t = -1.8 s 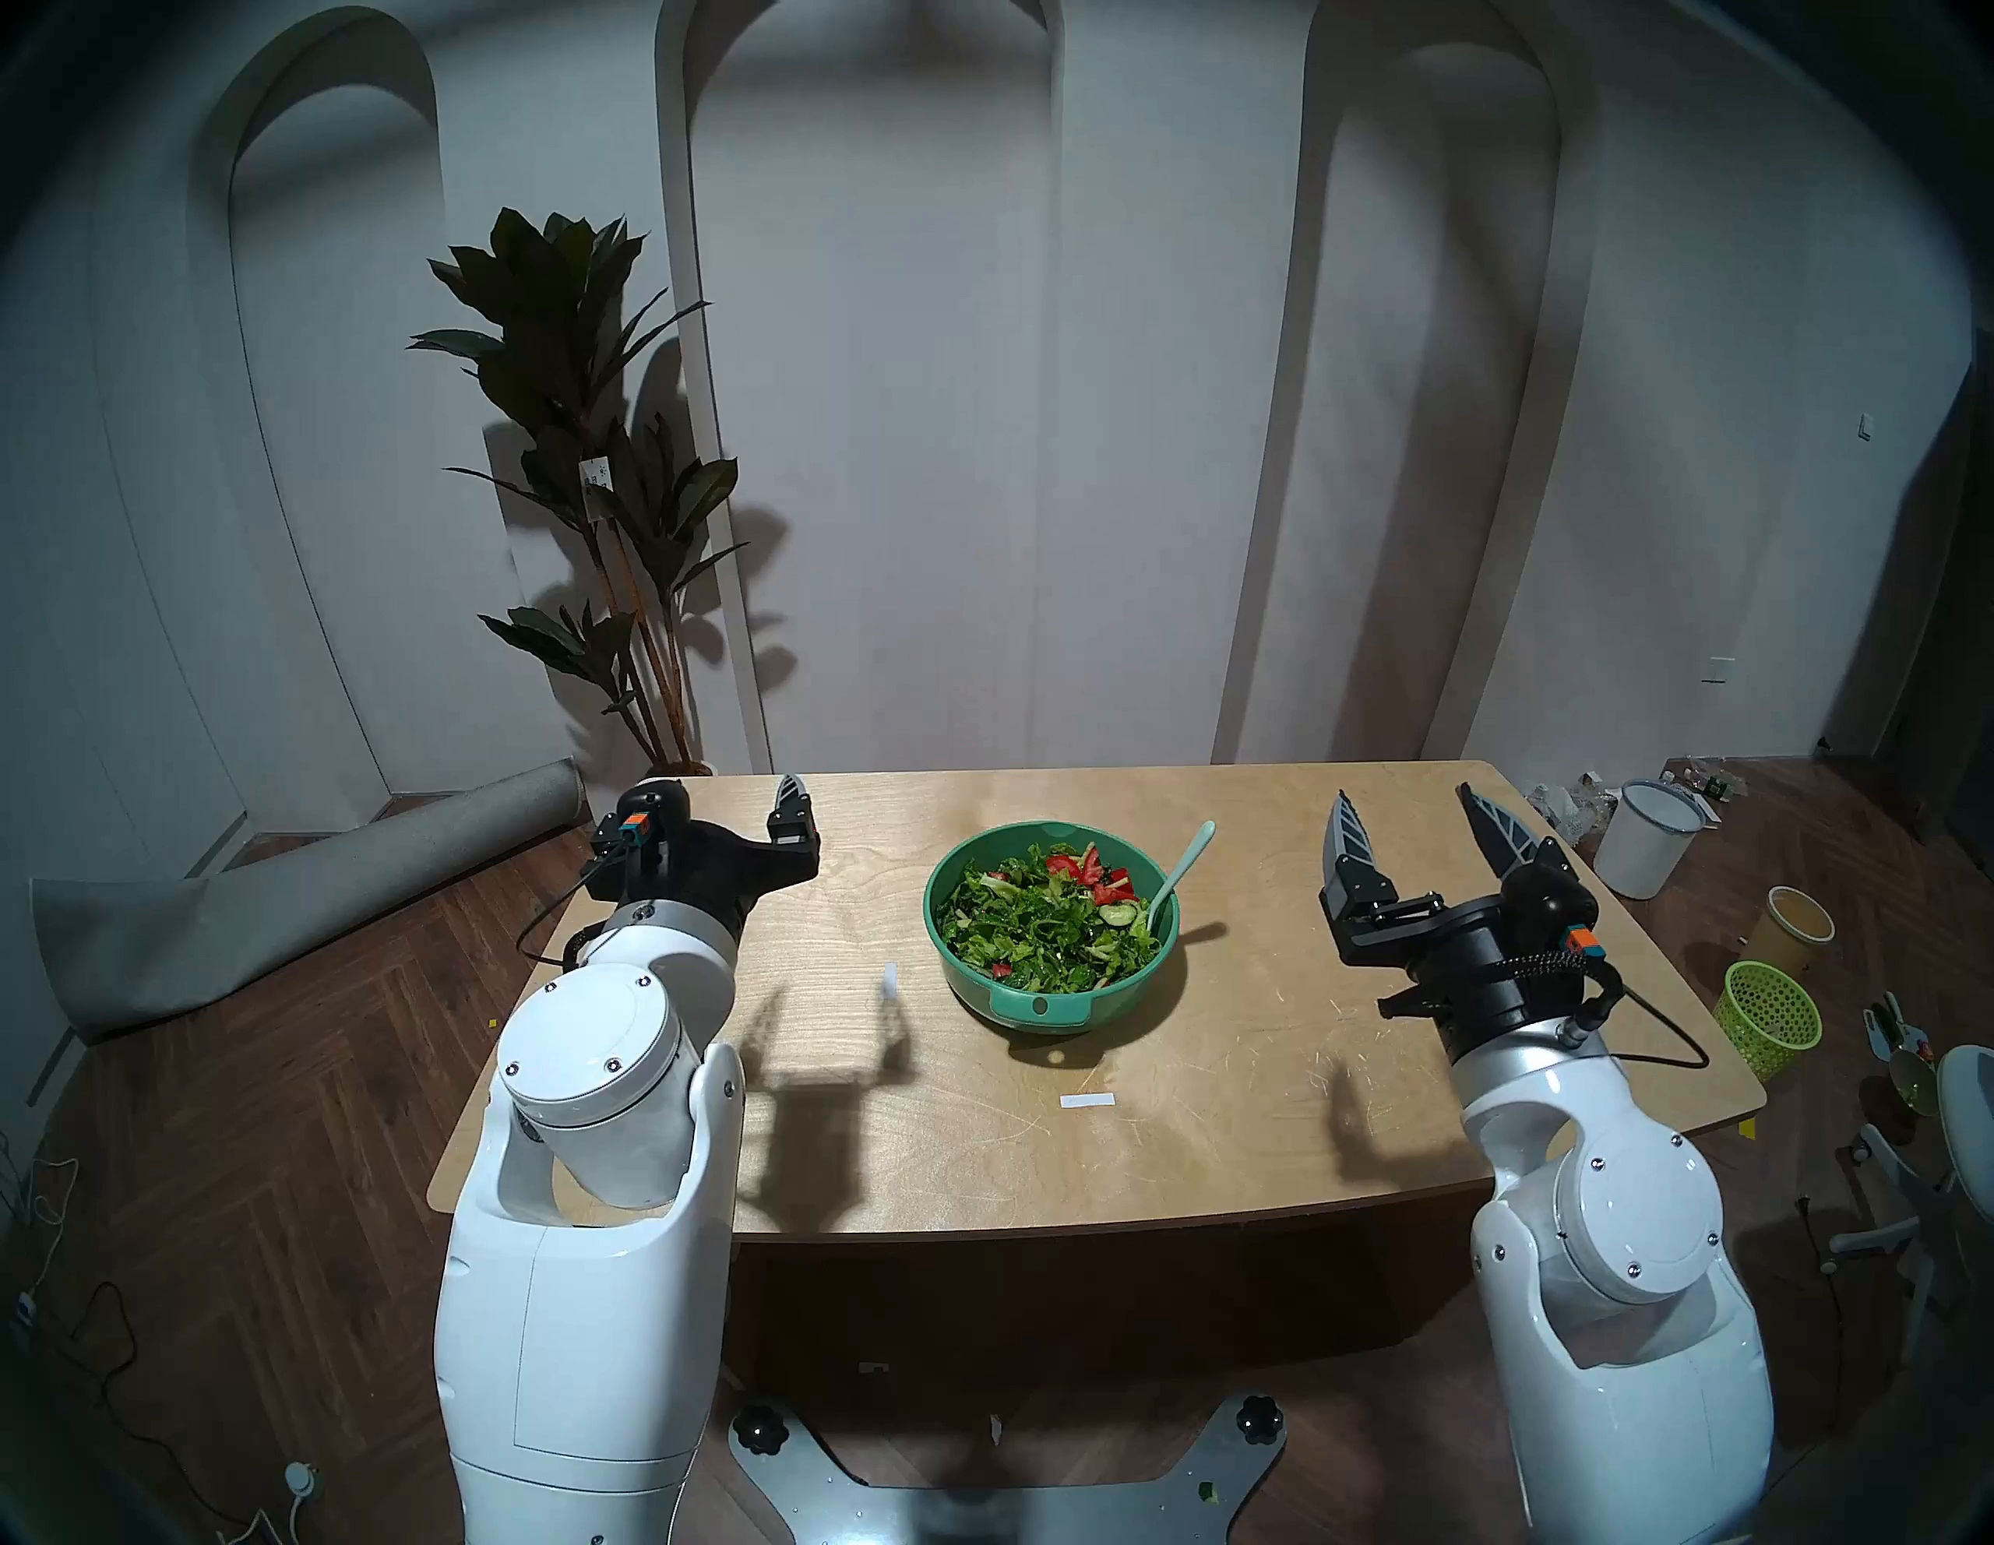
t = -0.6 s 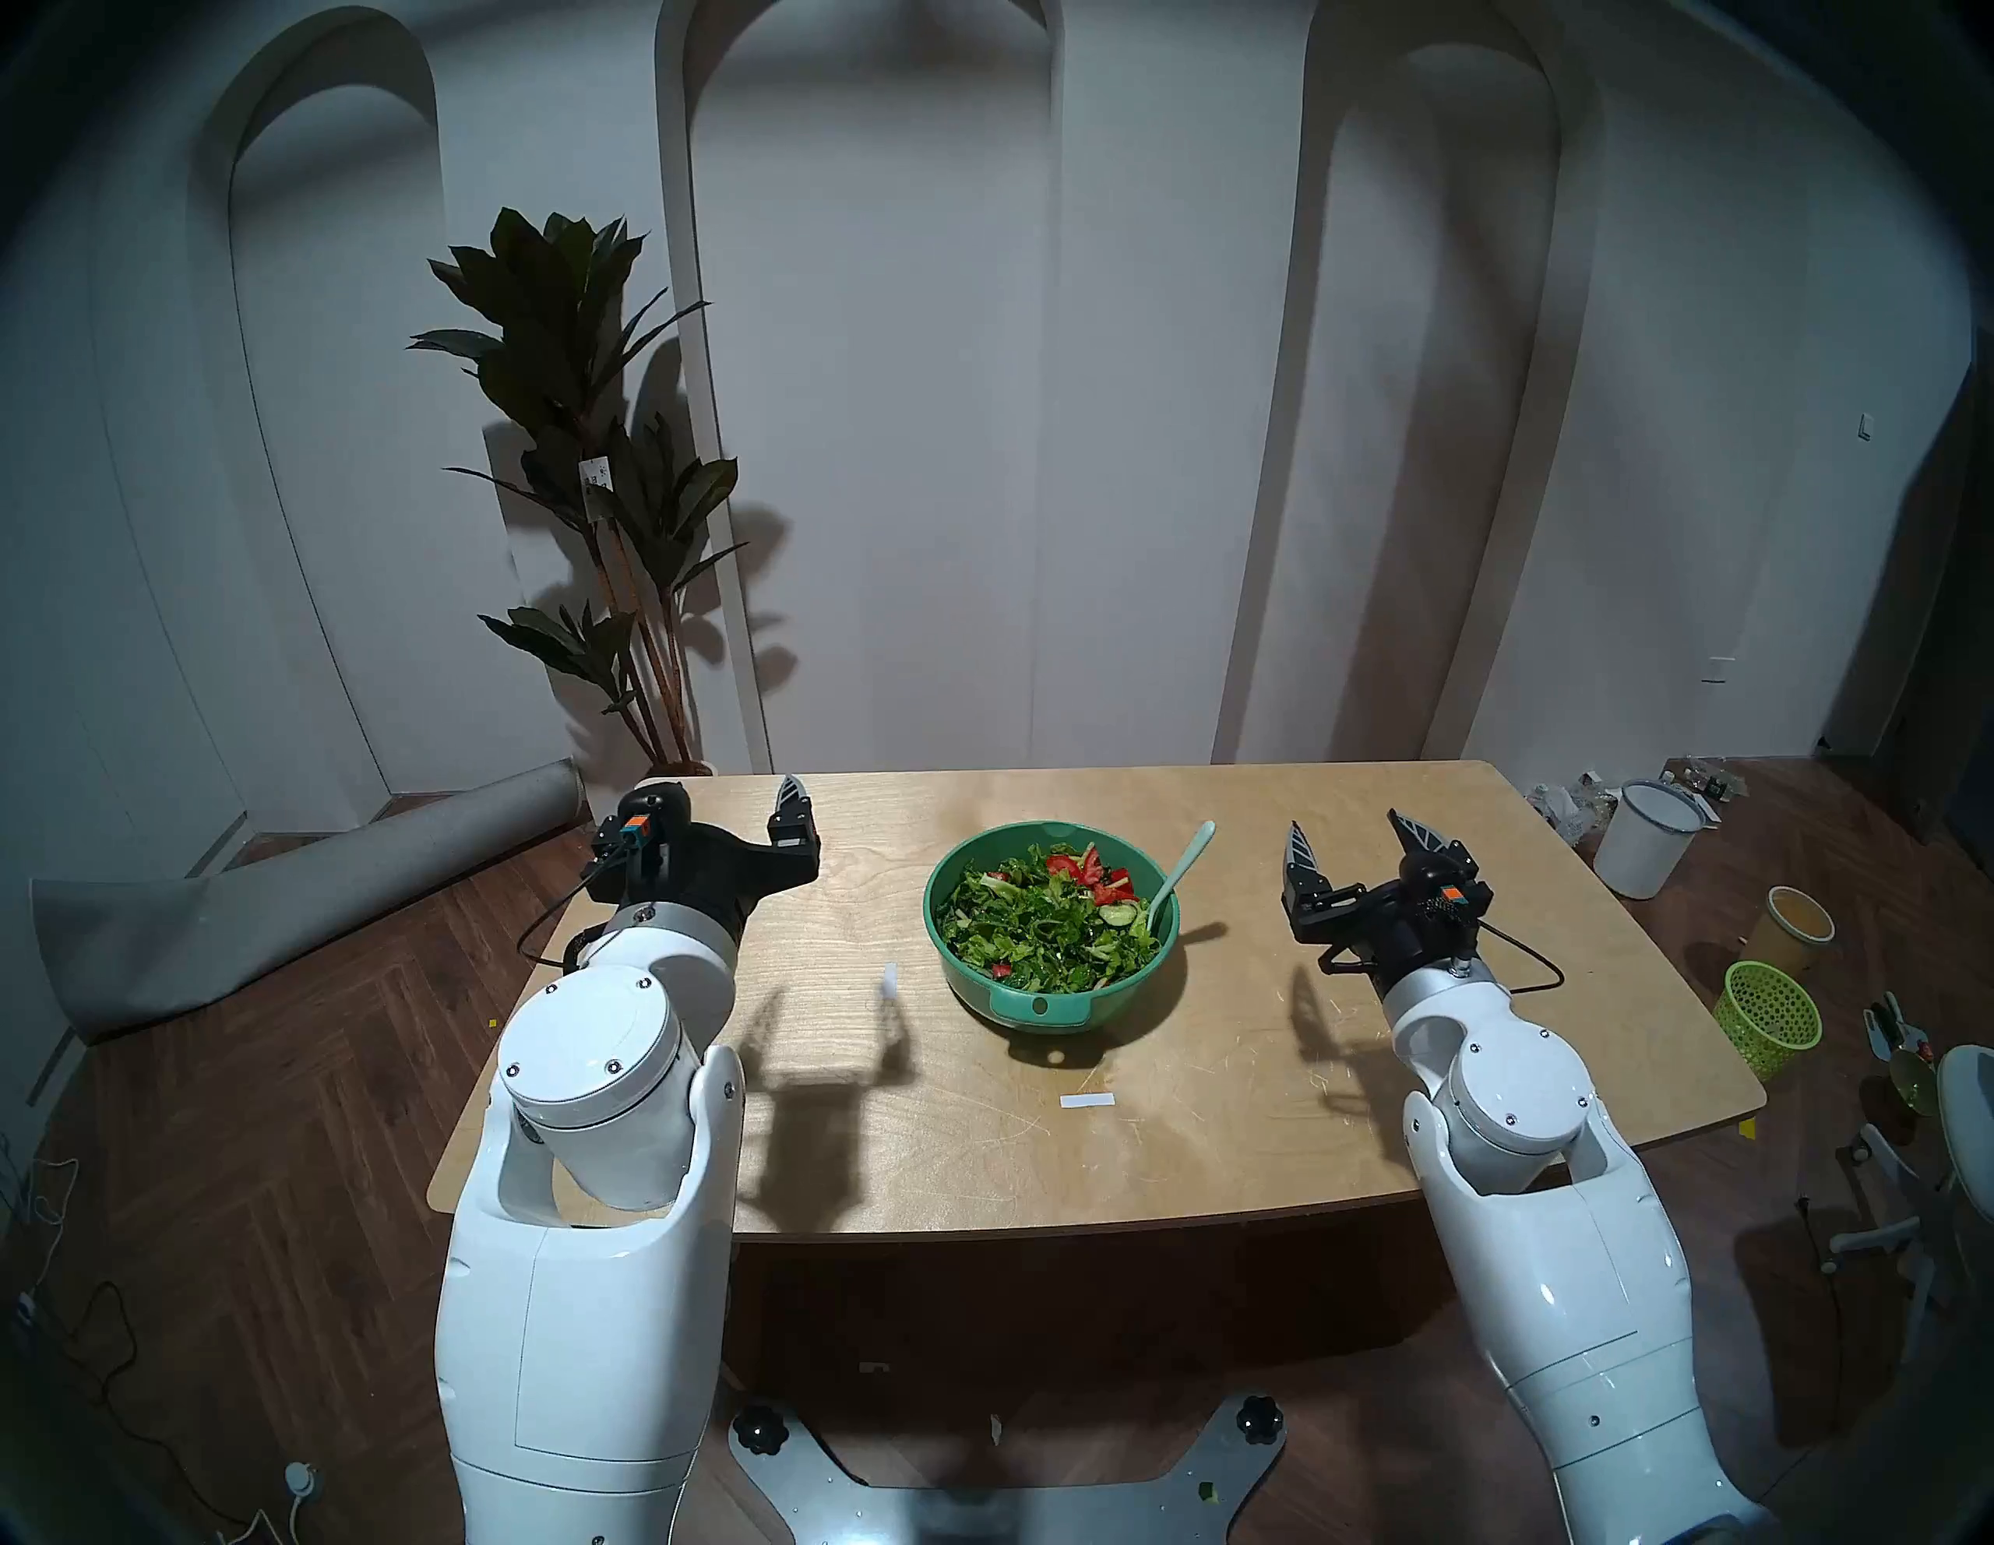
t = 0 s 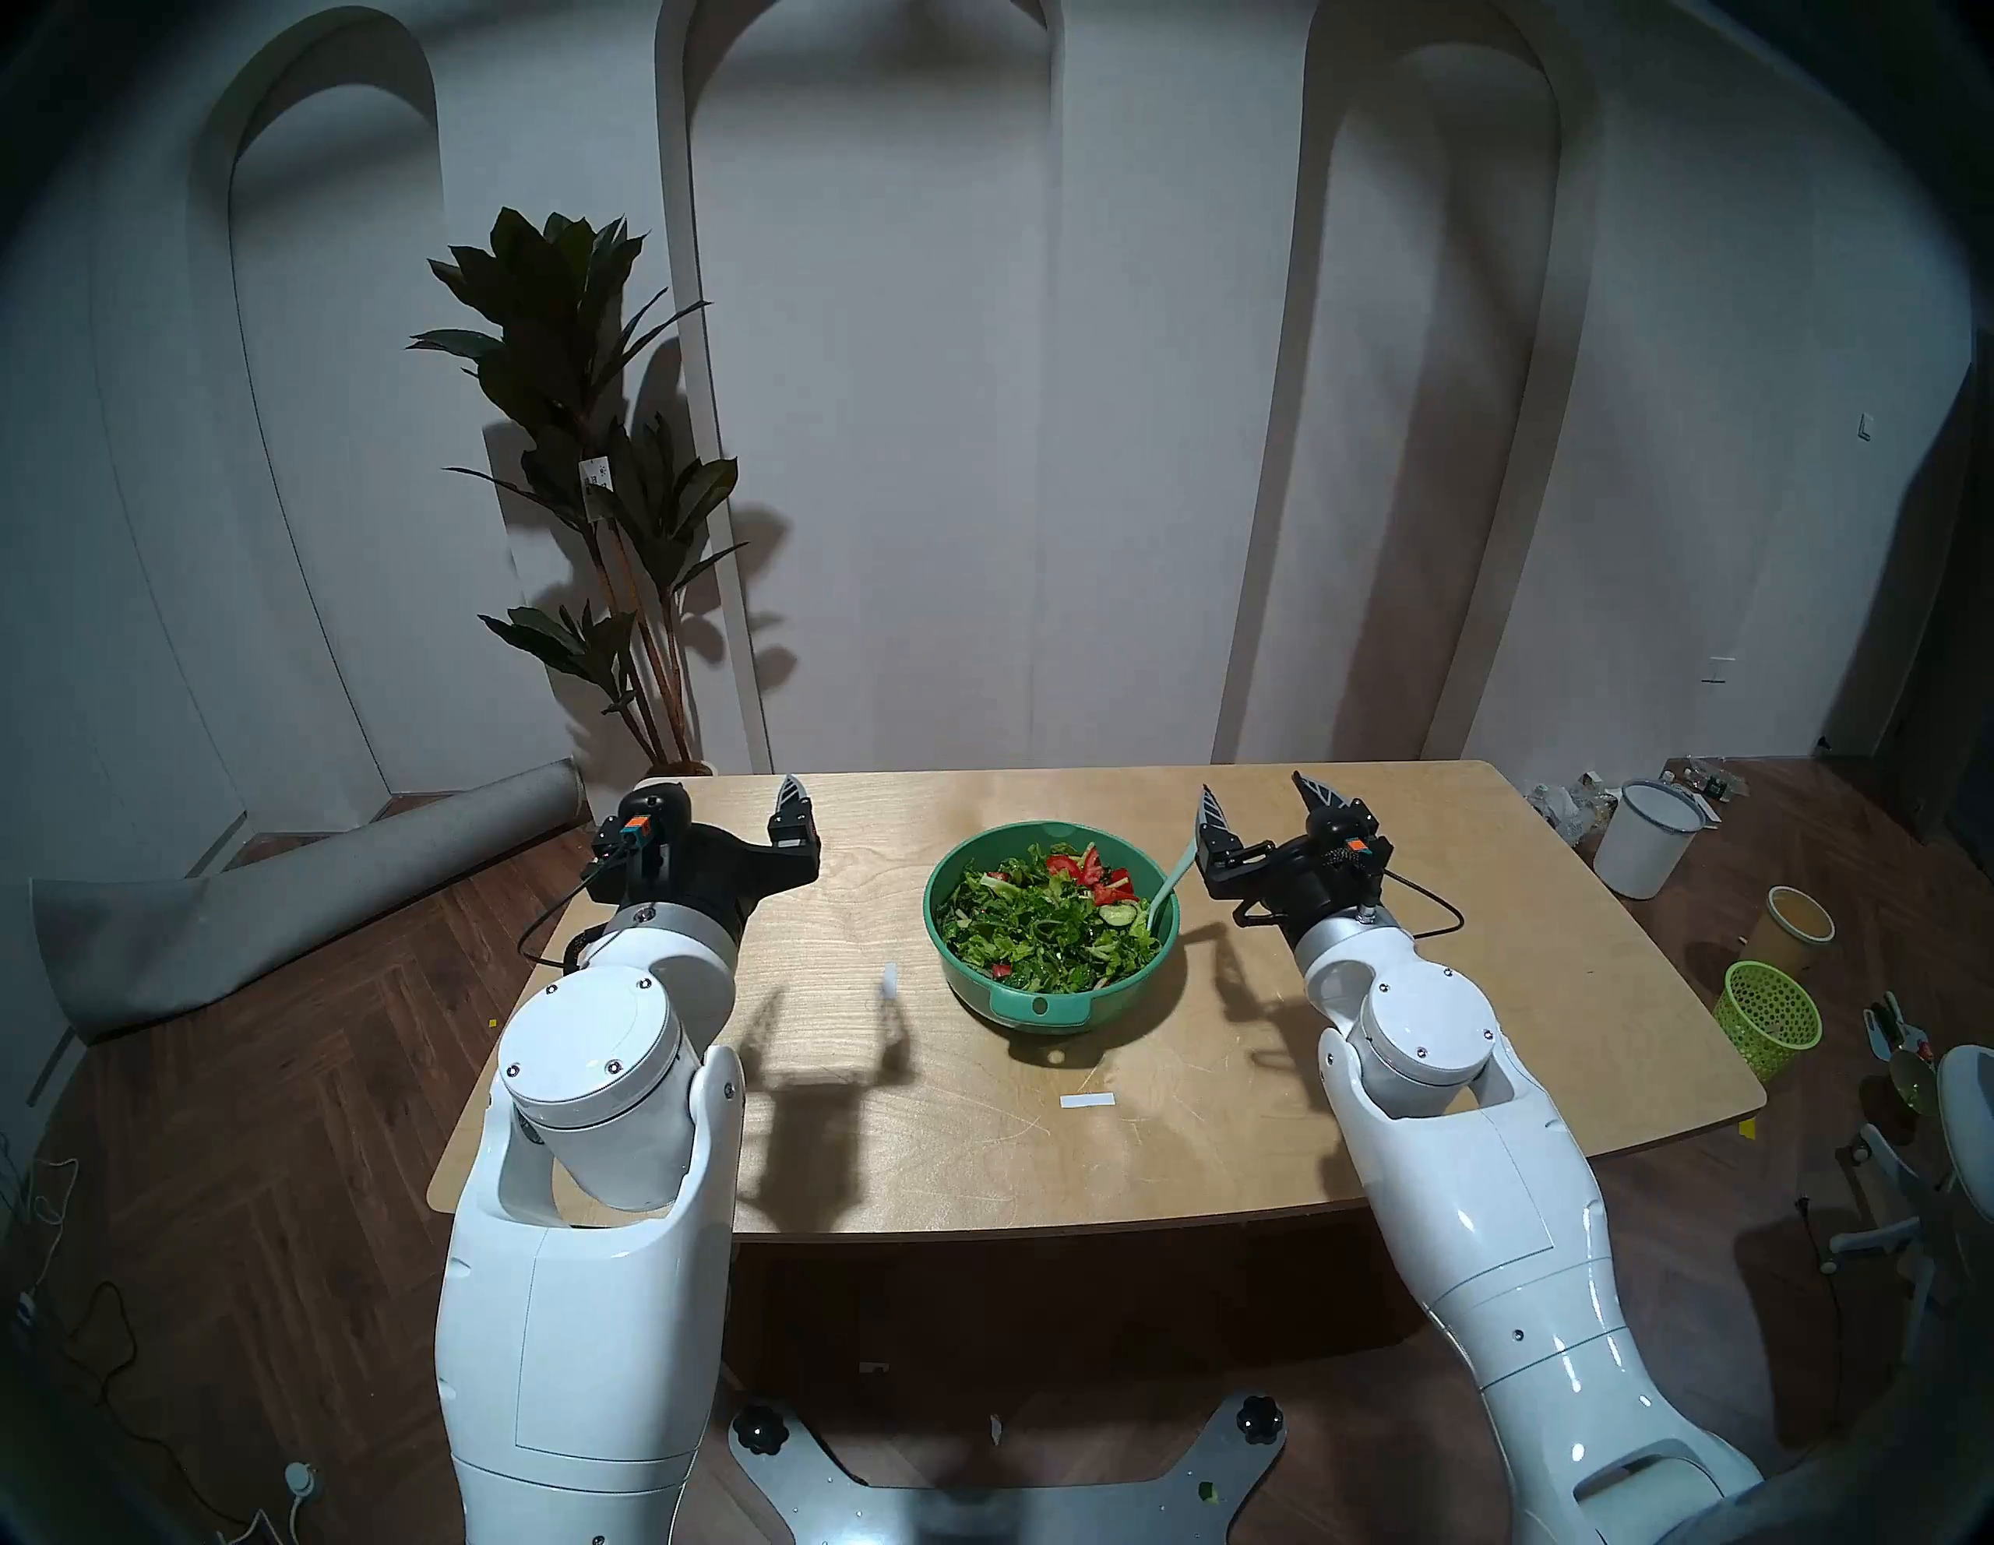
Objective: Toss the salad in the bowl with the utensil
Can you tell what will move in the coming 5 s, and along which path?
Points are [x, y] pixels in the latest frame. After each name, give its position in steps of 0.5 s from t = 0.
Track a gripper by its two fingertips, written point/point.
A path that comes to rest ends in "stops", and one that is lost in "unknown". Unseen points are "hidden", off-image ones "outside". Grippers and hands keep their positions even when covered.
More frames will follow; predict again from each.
robot's right gripper: [1278, 775]/[1194, 790] [1246, 778]/[1167, 785] [1249, 809]/[1167, 807] [1253, 827]/[1171, 828] [1241, 831]/[1163, 834] [1203, 834]/[1128, 836] [1216, 810]/[1139, 810] [1231, 827]/[1153, 824] [1191, 809]/[1184, 809] [1196, 785]/[1193, 785] [1202, 775]/[1199, 775]

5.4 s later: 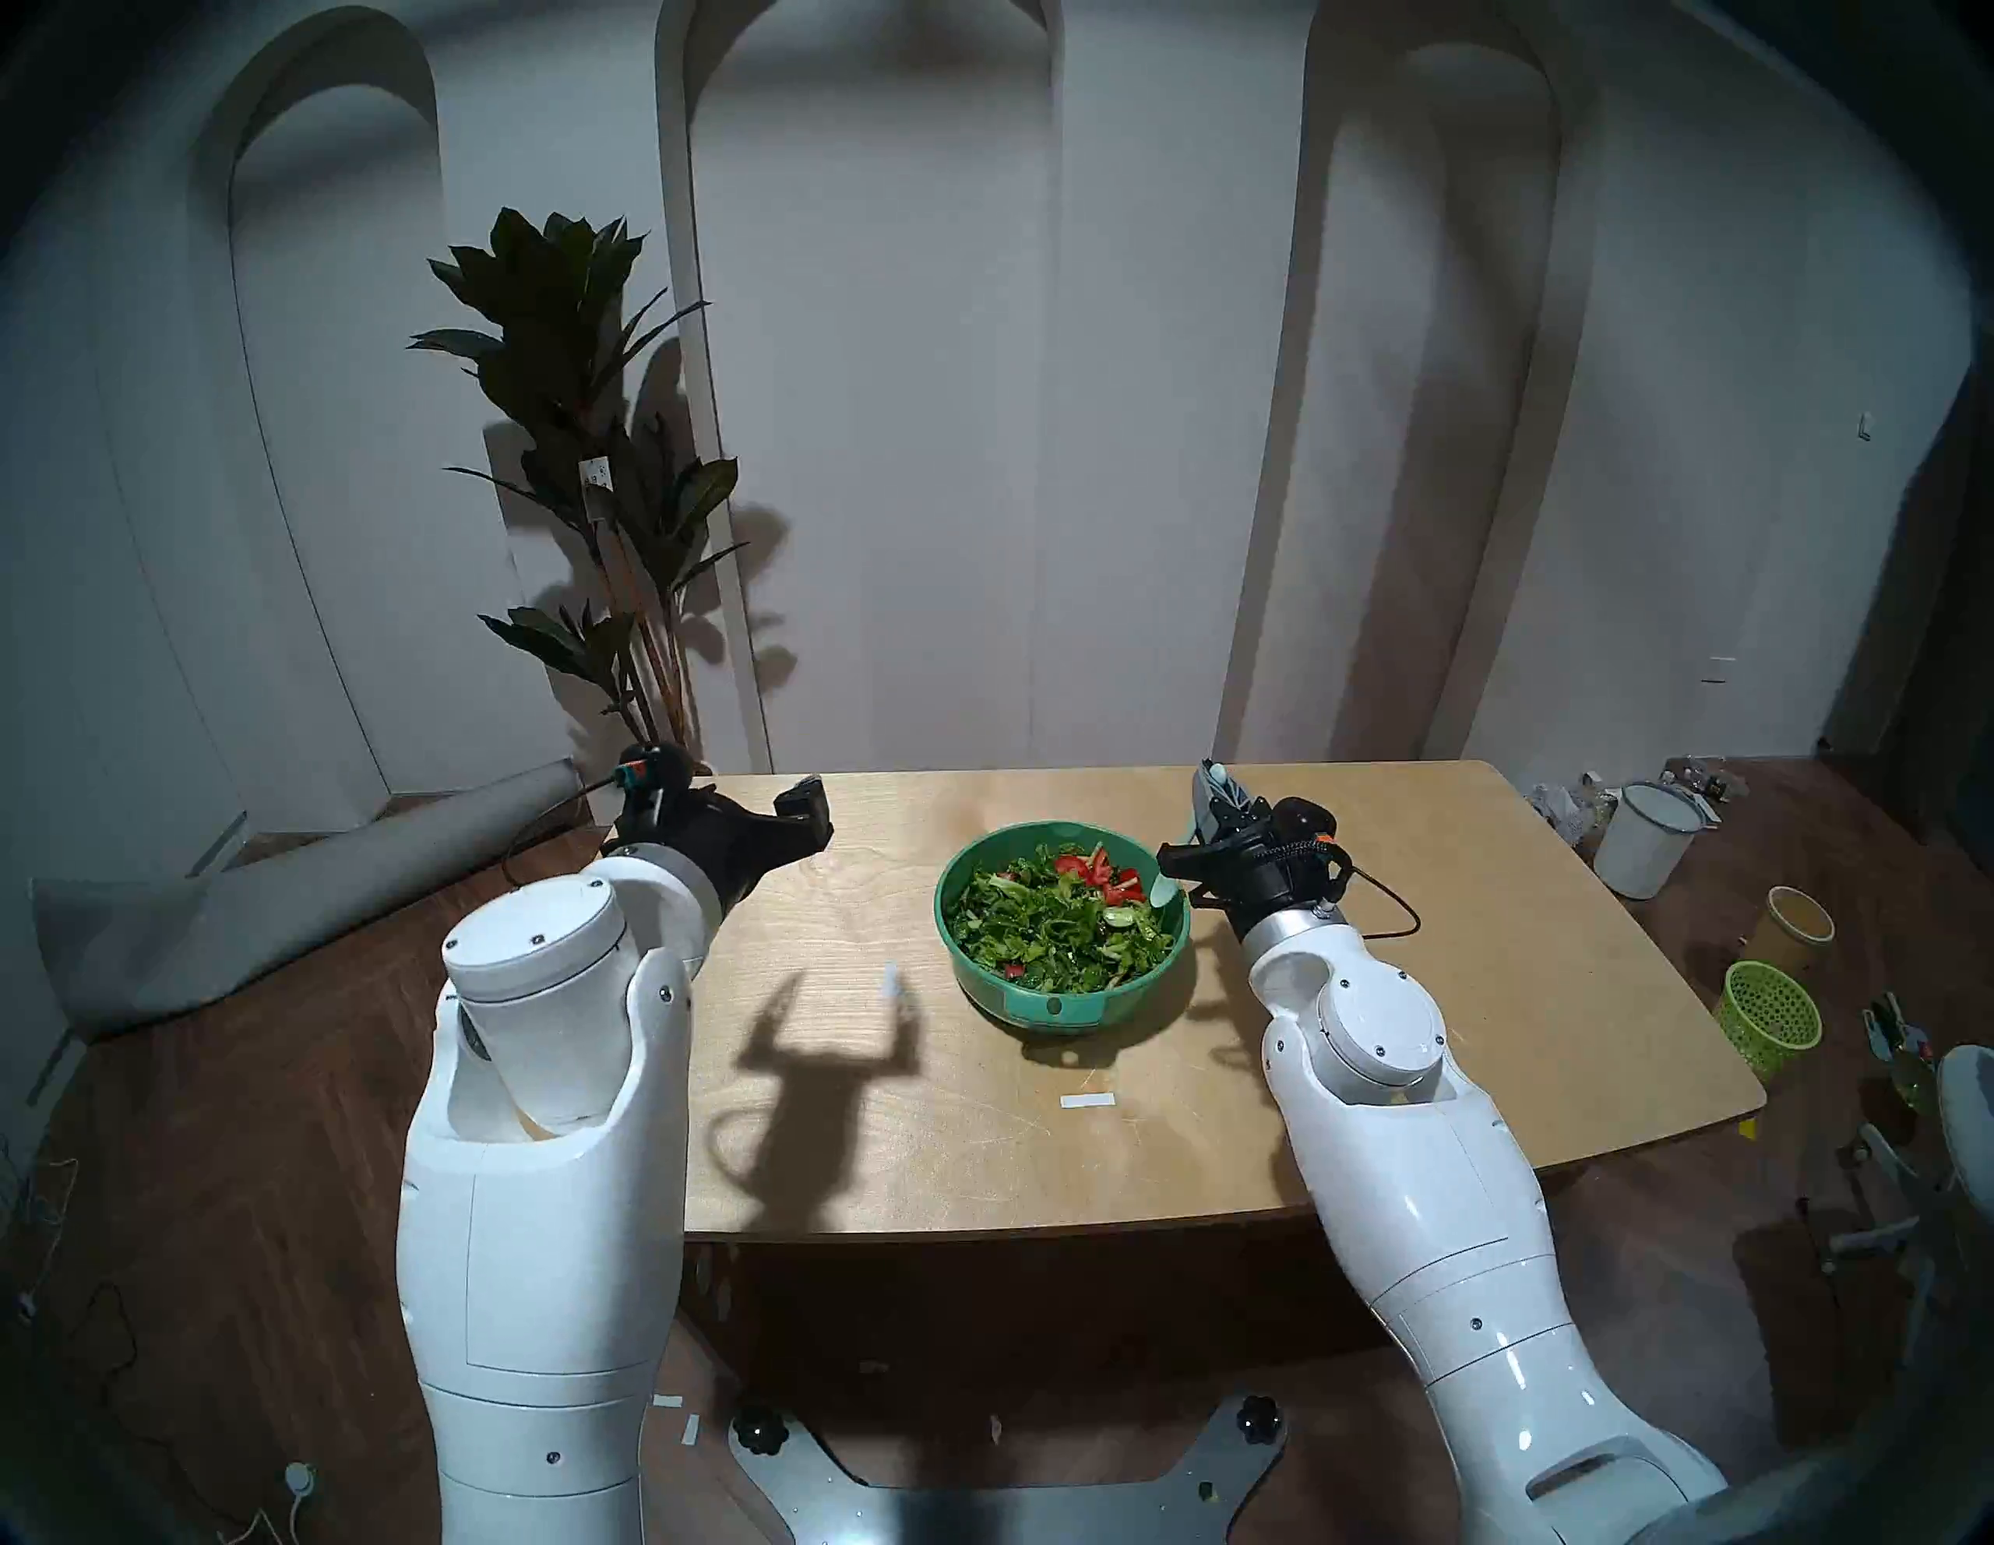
mint green spoon: [1184, 844] [1155, 858] [1148, 868] [1168, 876] [1185, 880] [1187, 882] [1187, 884] [1187, 888] stops
robot's left gripper: [705, 792]/[802, 780] [808, 791]/[906, 800] [862, 748]/[959, 763] [815, 785]/[903, 801] [809, 794]/[895, 812] [824, 709]/[918, 726] [810, 672]/[912, 687] [830, 699]/[902, 712] [854, 746]/[946, 778] [866, 721]/[955, 760] [861, 748]/[944, 786]
robot's right gripper: [1190, 764]/[1187, 764] [1156, 774]/[1153, 774] [1144, 787]/[1141, 787] [1172, 792]/[1169, 792] [1191, 796]/[1188, 797] [1197, 800]/[1194, 801] [1191, 801]/[1188, 801] [1198, 806]/[1195, 806] [1201, 820]/[1198, 821] stops

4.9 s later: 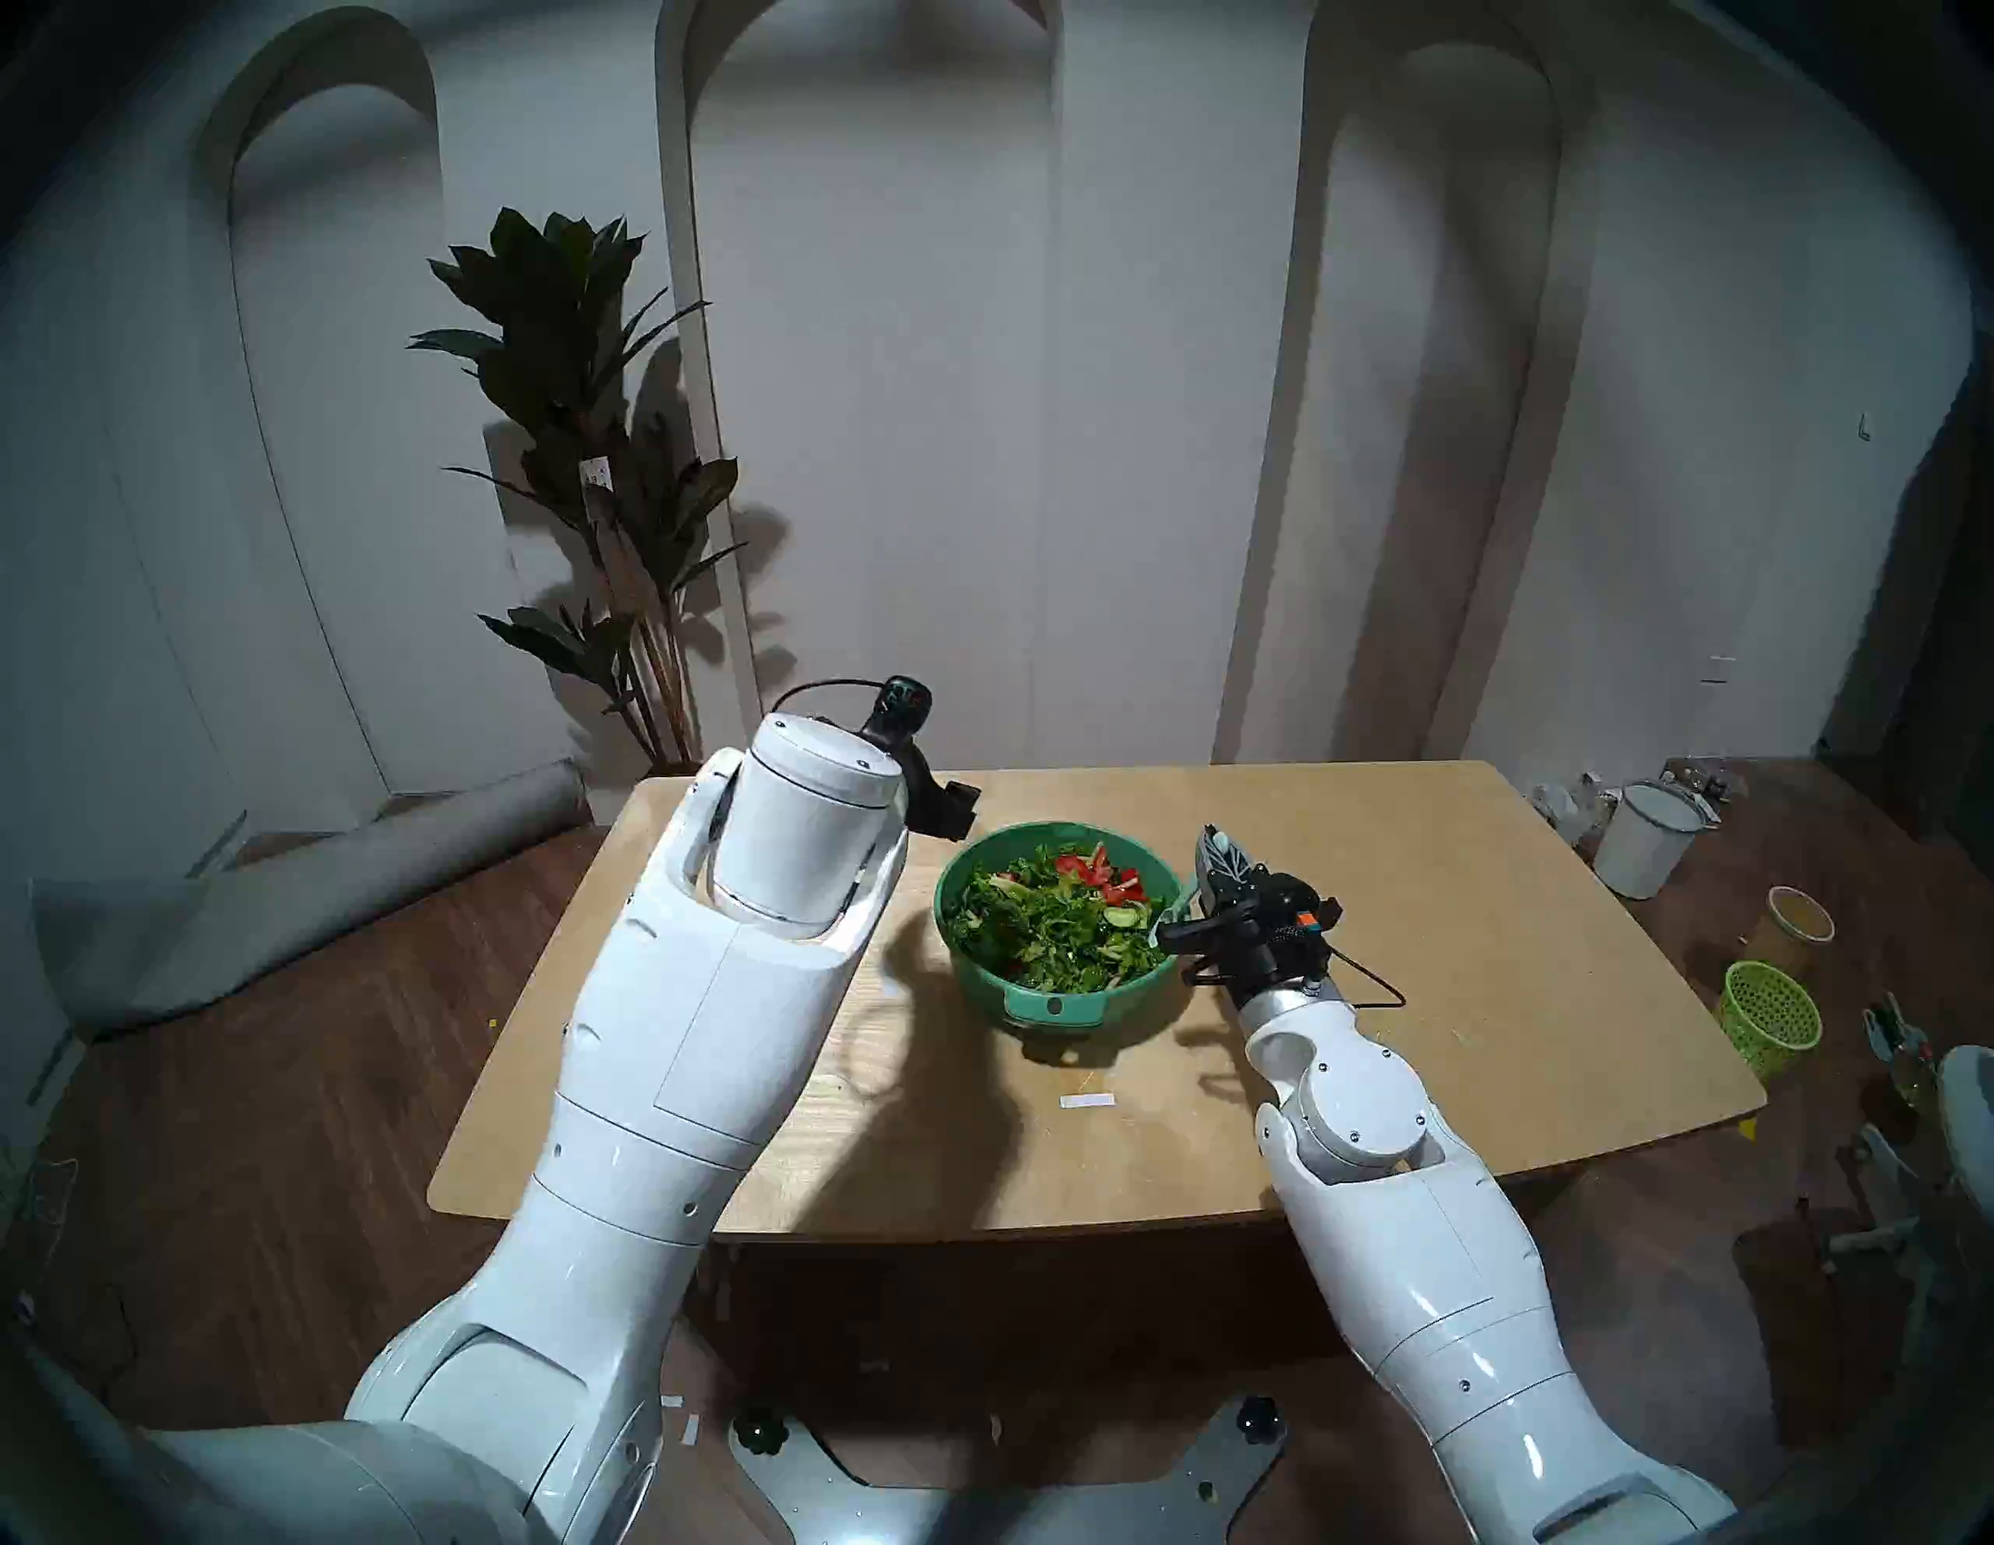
robot's left gripper: [859, 747]/[942, 786] [897, 753]/[979, 790] [907, 793]/[987, 828] [882, 845]/[960, 878] [860, 863]/[938, 896] [881, 879]/[958, 912] [887, 877]/[966, 906] [901, 872]/[981, 894] [908, 881]/[988, 892] [886, 882]/[963, 882] [880, 912]/[956, 904]

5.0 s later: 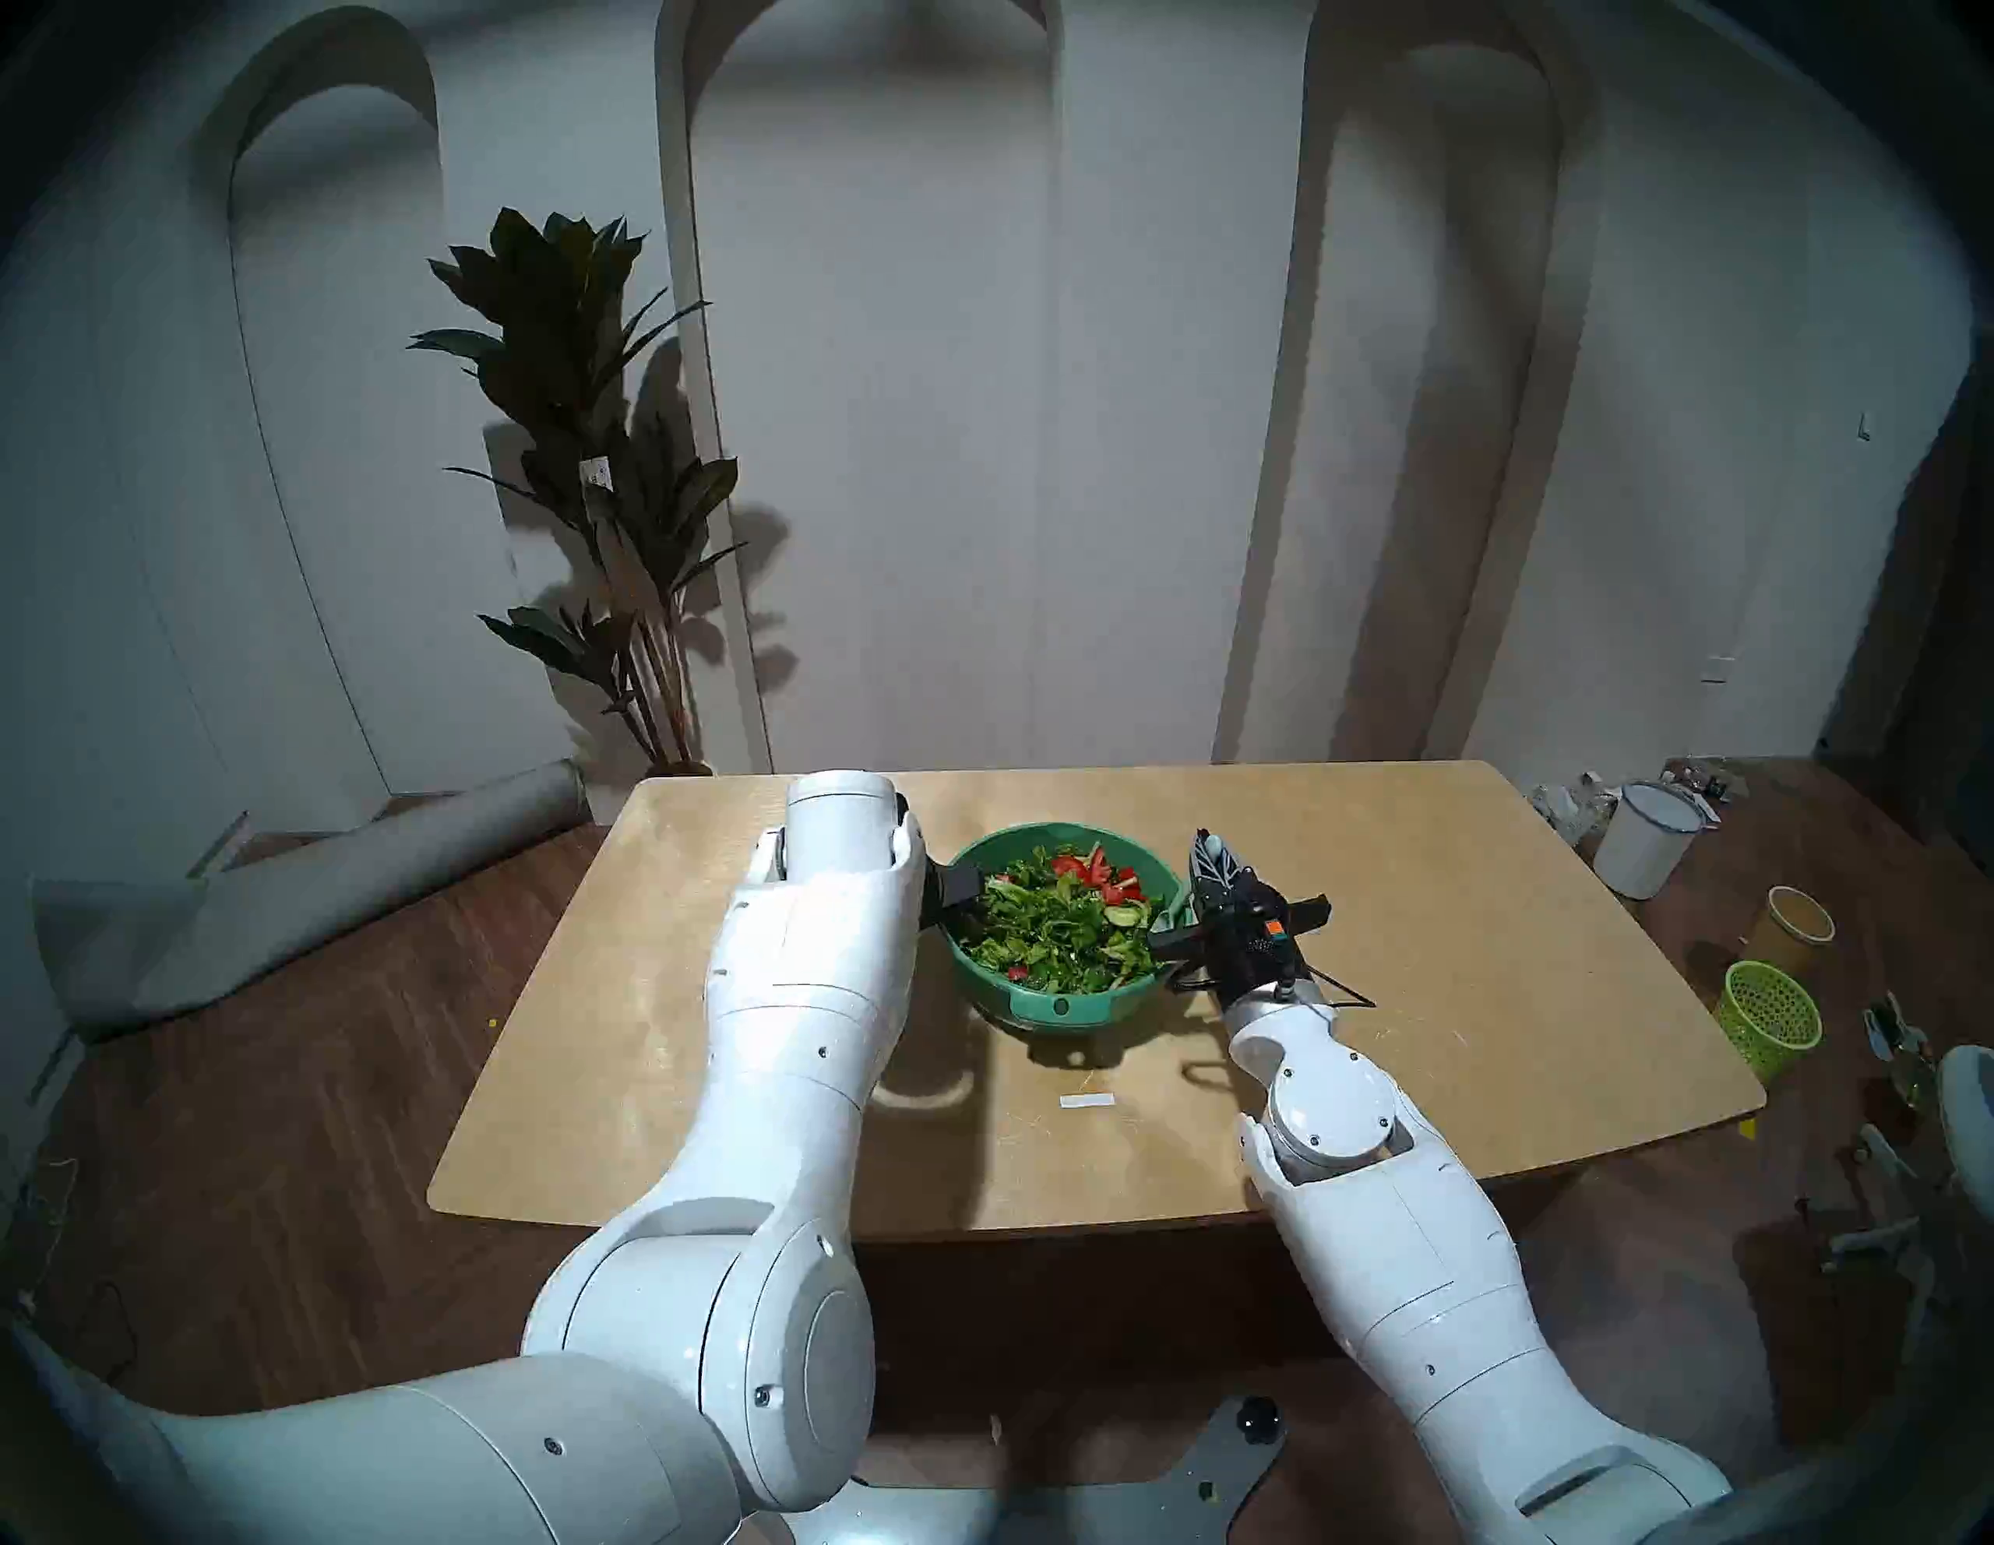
green salad bowl: [1062, 928] [1053, 919] [1053, 914] [1057, 912] [1058, 909] [1051, 906] [1039, 905] [1028, 904] stops
mint green spoon: [1181, 897] [1171, 891] [1178, 884] [1185, 876] [1201, 858] [1245, 810] [1236, 798] [1228, 786] stops
robot's left gripper: [880, 912]/[956, 904] [930, 903]/[939, 901] [929, 906]/[939, 903] [929, 911]/[939, 908] [929, 917]/[938, 914] [923, 925]/[932, 921] [909, 933]/[919, 930] [891, 942]/[900, 938] stops
robot's right gripper: [1187, 835]/[1184, 836] [1179, 842]/[1176, 843] [1191, 836]/[1189, 836] [1206, 823]/[1203, 823] [1211, 816]/[1208, 817] [1240, 745]/[1238, 746] [1213, 723]/[1210, 724] [1200, 714]/[1198, 716] stops

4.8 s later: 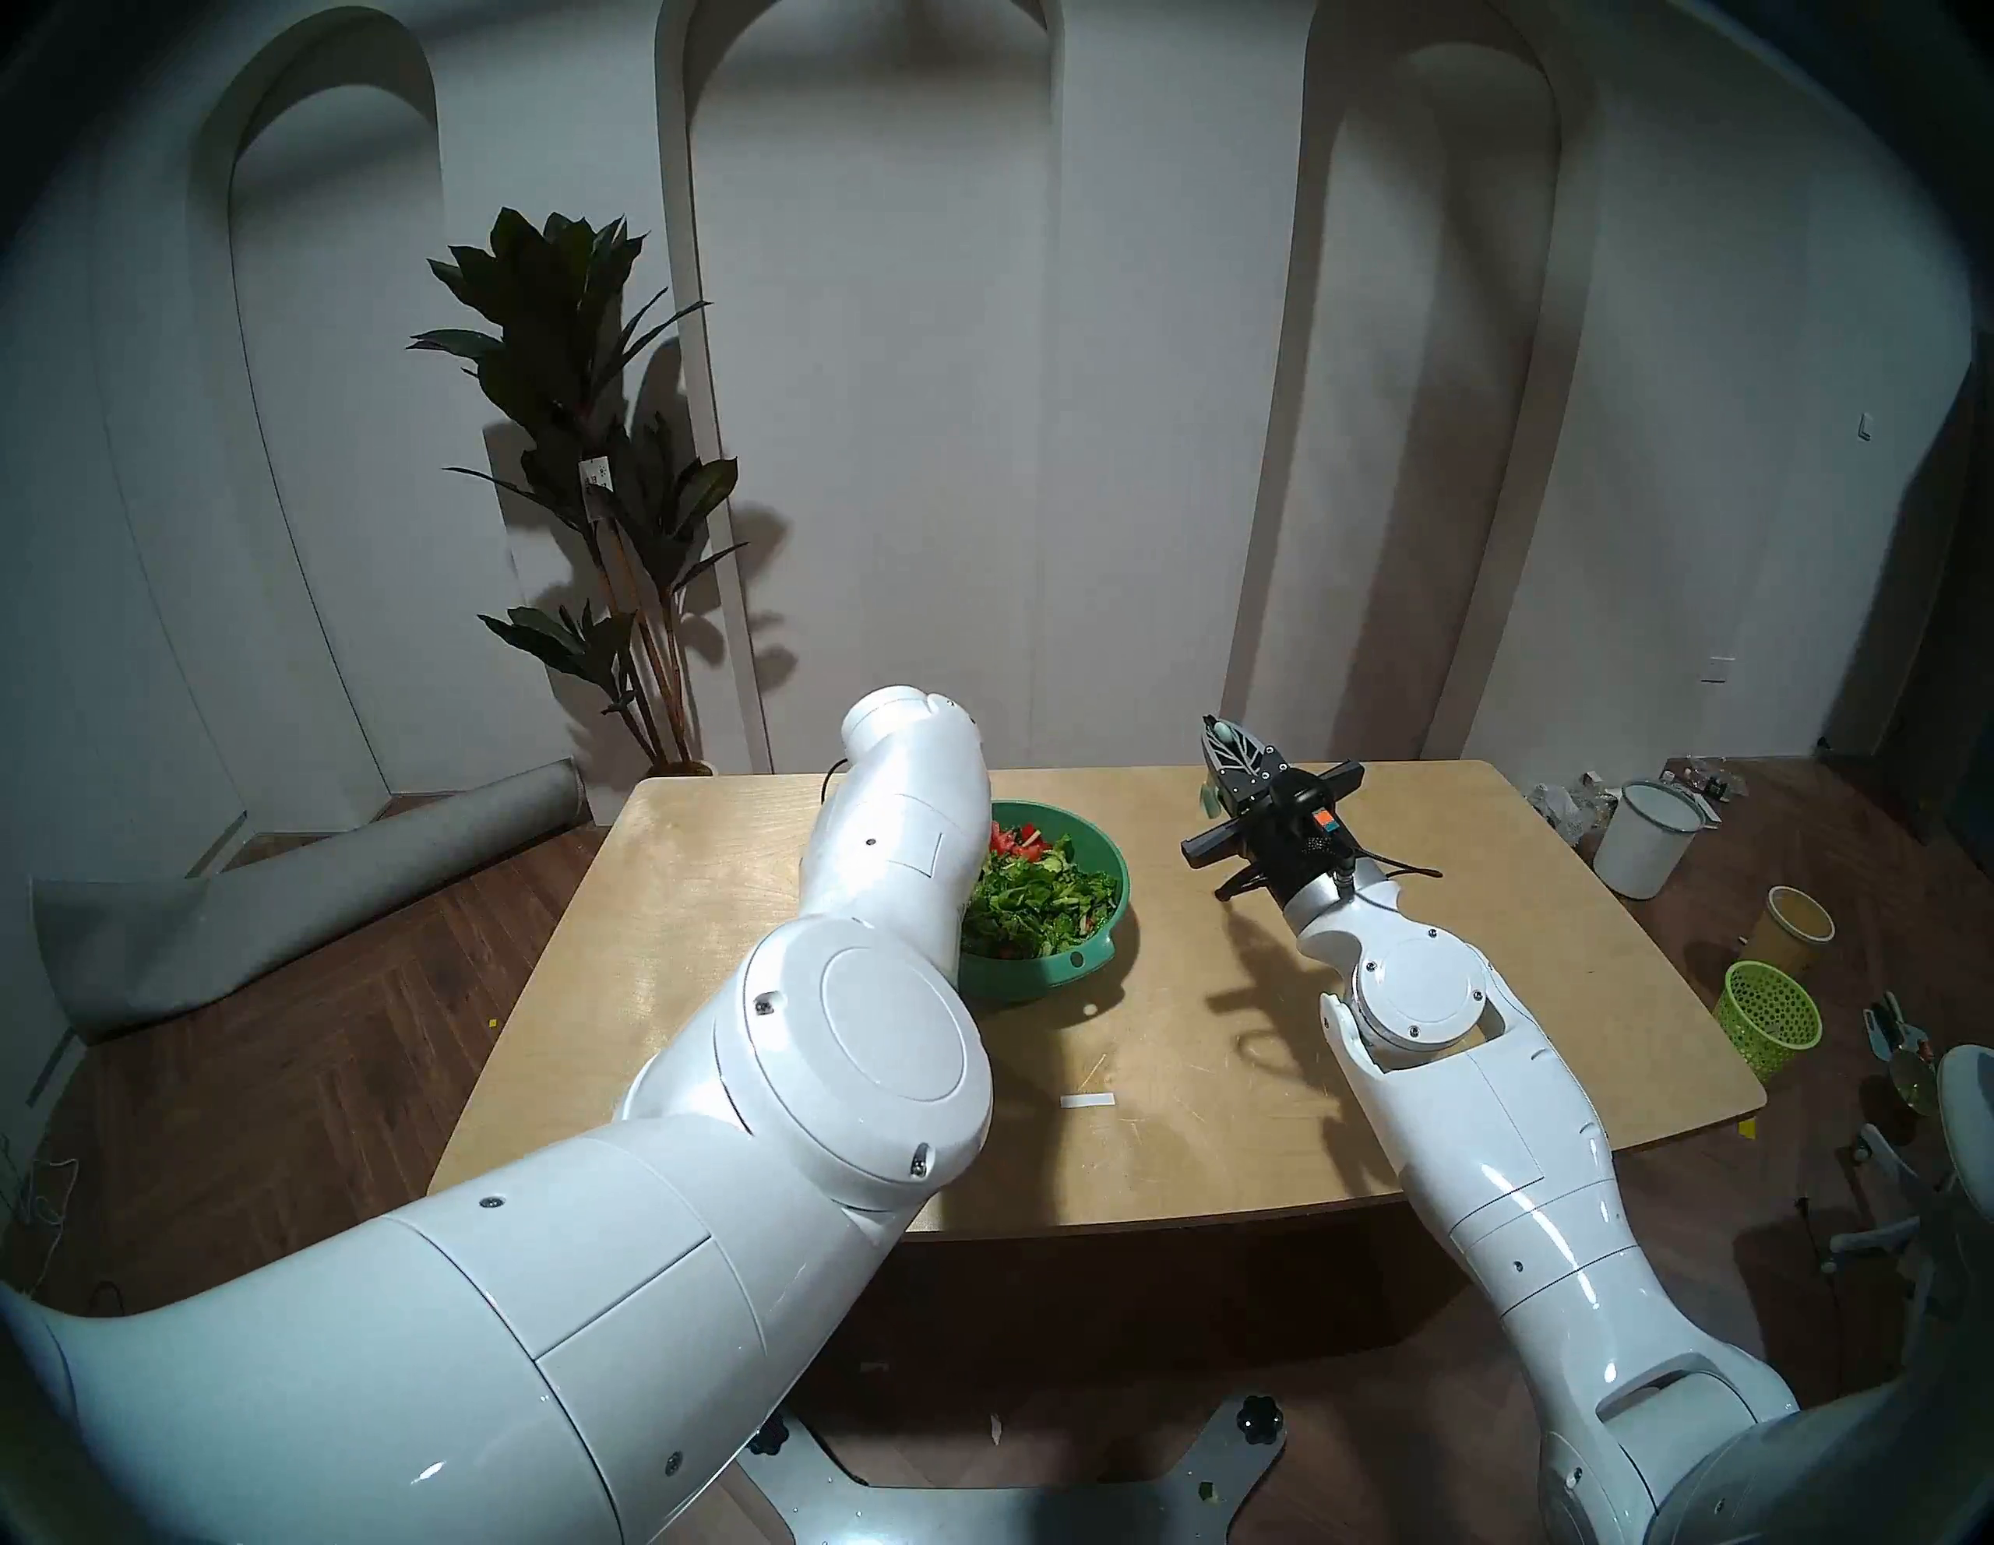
mint green spoon: [1215, 779] [1212, 779] [1212, 779] [1208, 781] [1203, 782] [1203, 785] [1203, 785] [1201, 785] [1200, 785] [1184, 787] [1164, 790]
robot's right gripper: [1194, 720]/[1191, 722] [1193, 720]/[1190, 722] [1195, 721]/[1192, 722] [1192, 722]/[1189, 723] [1186, 725]/[1183, 726] [1184, 727]/[1181, 728] [1185, 727]/[1182, 728] [1184, 727]/[1181, 728] [1183, 727]/[1180, 729] [1182, 695]/[1179, 696] [1191, 676]/[1188, 676]

